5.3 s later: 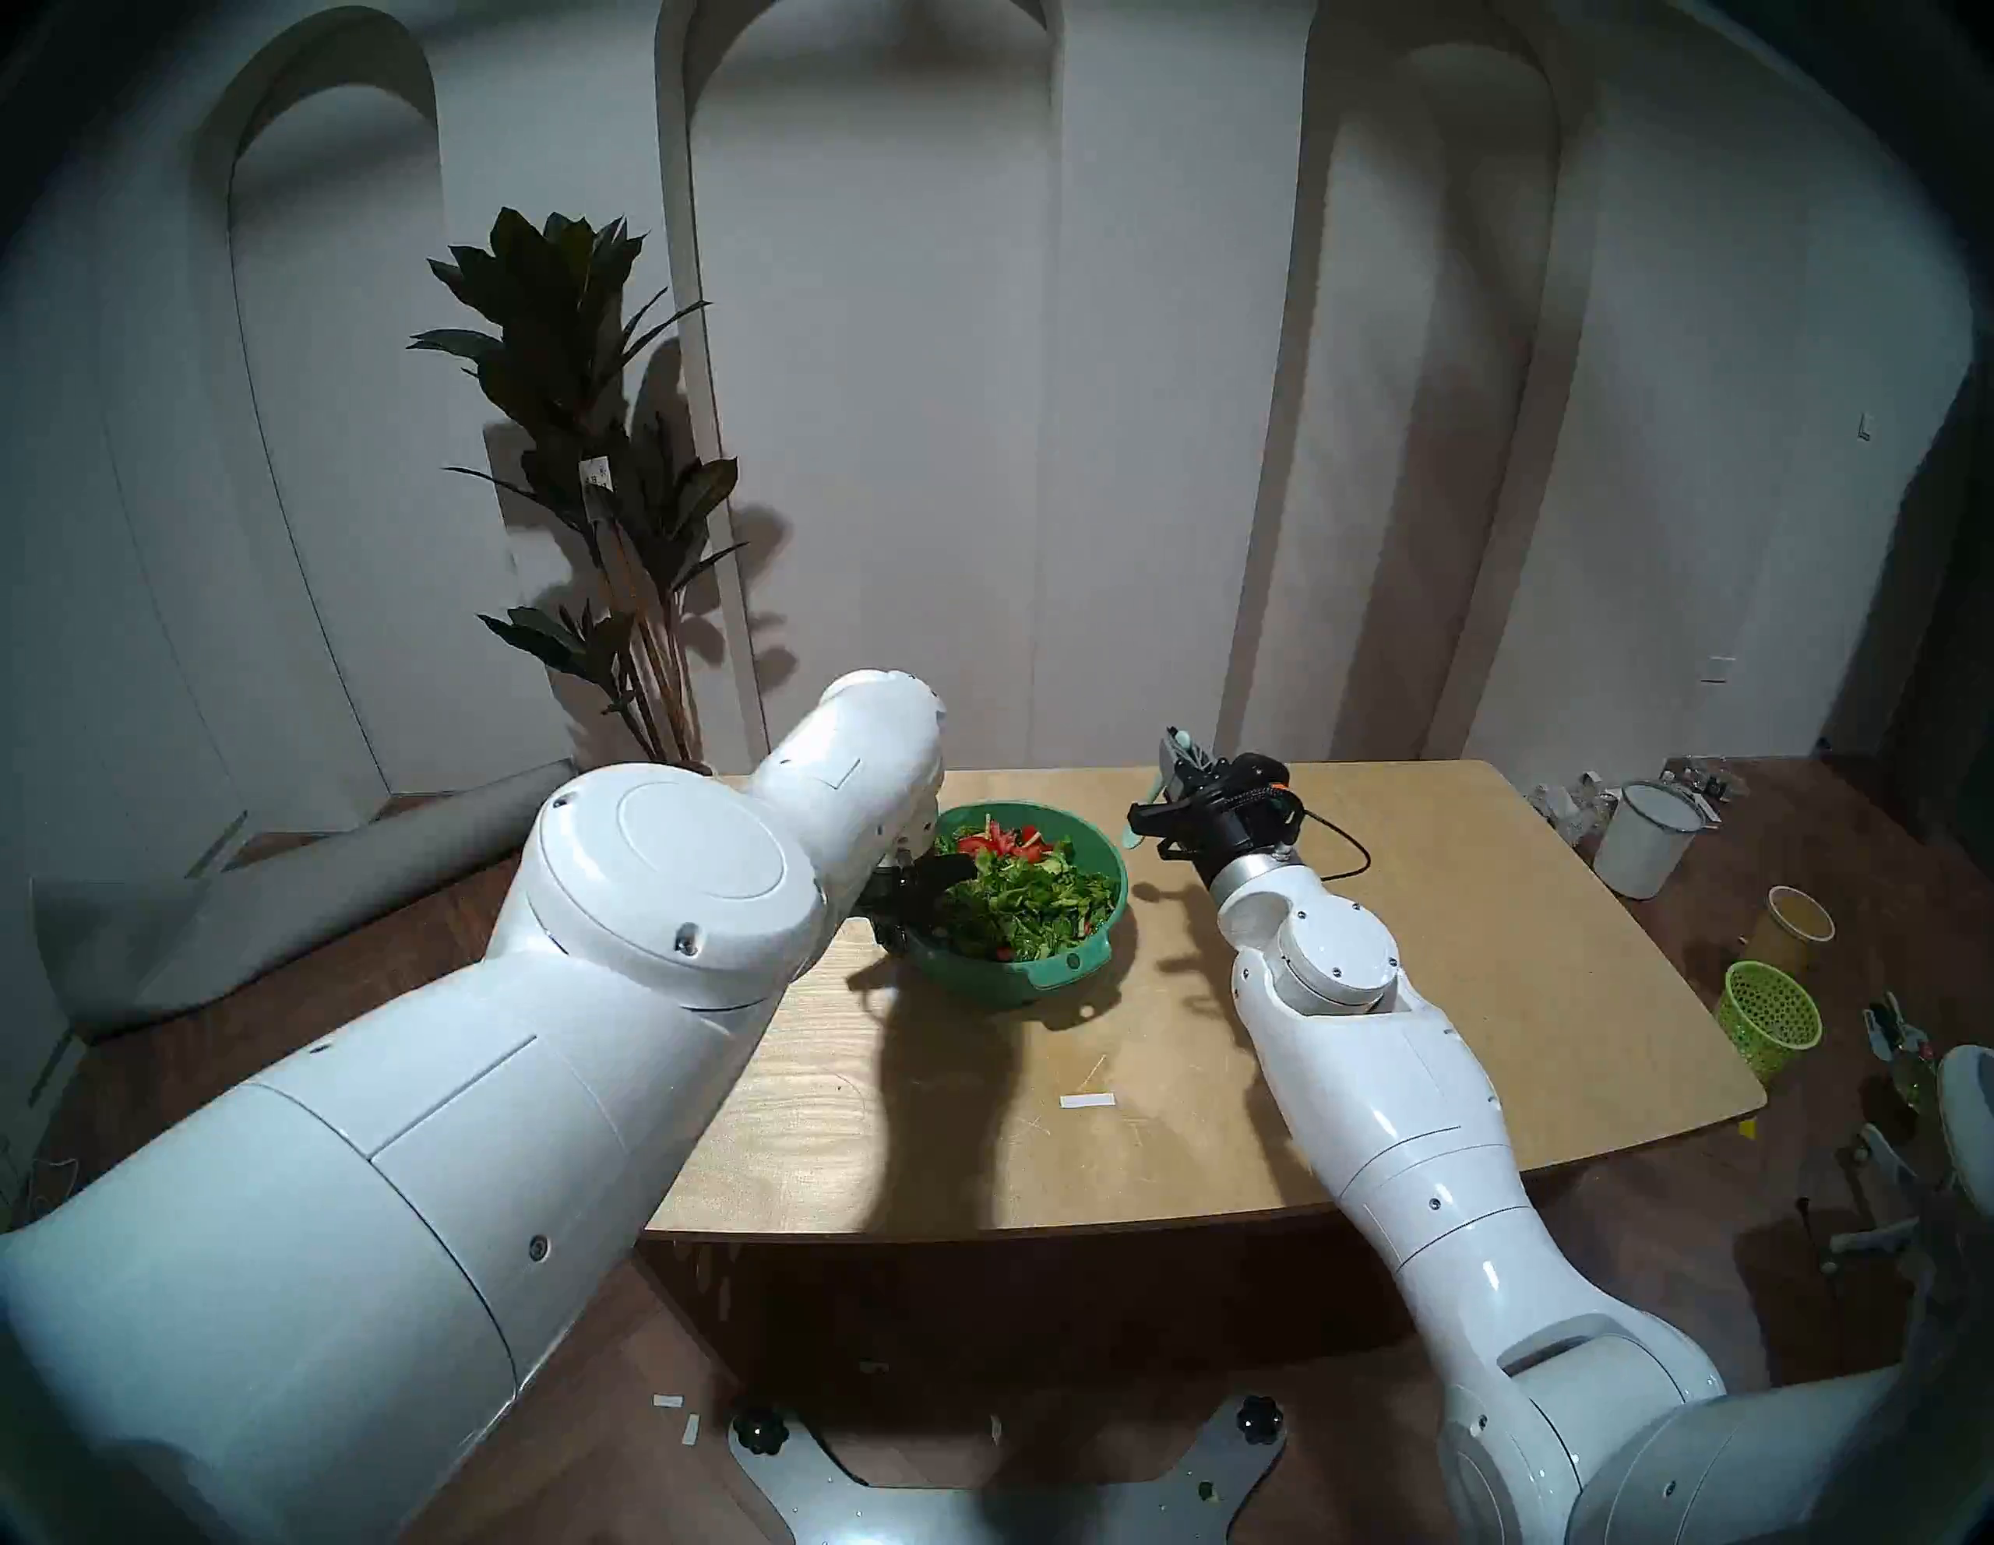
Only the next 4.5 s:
mint green spoon: [1153, 791] [1130, 791] [1110, 786] [1103, 762] [1105, 781] [1108, 828] [1108, 860] [1105, 875] [1103, 891] [1088, 899]
robot's right gripper: [1154, 733]/[1151, 733] [1079, 723]/[1076, 724] [1081, 740]/[1078, 741] [1075, 696]/[1073, 697] [1076, 717]/[1074, 718] [1074, 770]/[1072, 771] [1060, 816]/[1058, 817] [1101, 822]/[1099, 823] [1131, 871]/[1129, 871] [1122, 877]/[1120, 877]

